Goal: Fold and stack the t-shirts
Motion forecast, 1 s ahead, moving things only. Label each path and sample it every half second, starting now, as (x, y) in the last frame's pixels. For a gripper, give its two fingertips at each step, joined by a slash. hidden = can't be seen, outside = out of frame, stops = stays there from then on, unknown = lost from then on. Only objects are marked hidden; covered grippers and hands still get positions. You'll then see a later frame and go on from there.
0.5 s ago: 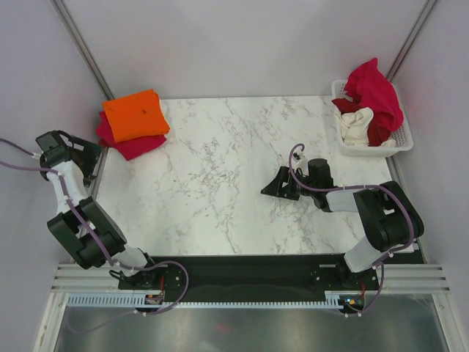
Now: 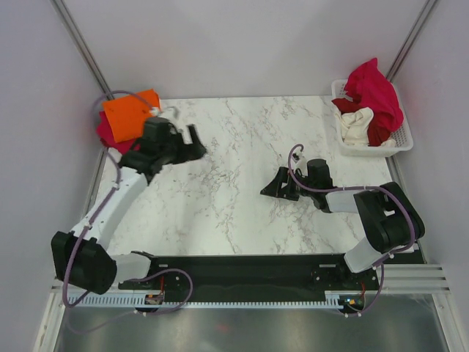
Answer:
robot's left gripper: (182, 155)/(205, 150) (201, 145)/(226, 160) (198, 122)/(226, 134)
robot's right gripper: (262, 192)/(274, 195) (261, 196)/(275, 198) (296, 131)/(323, 134)

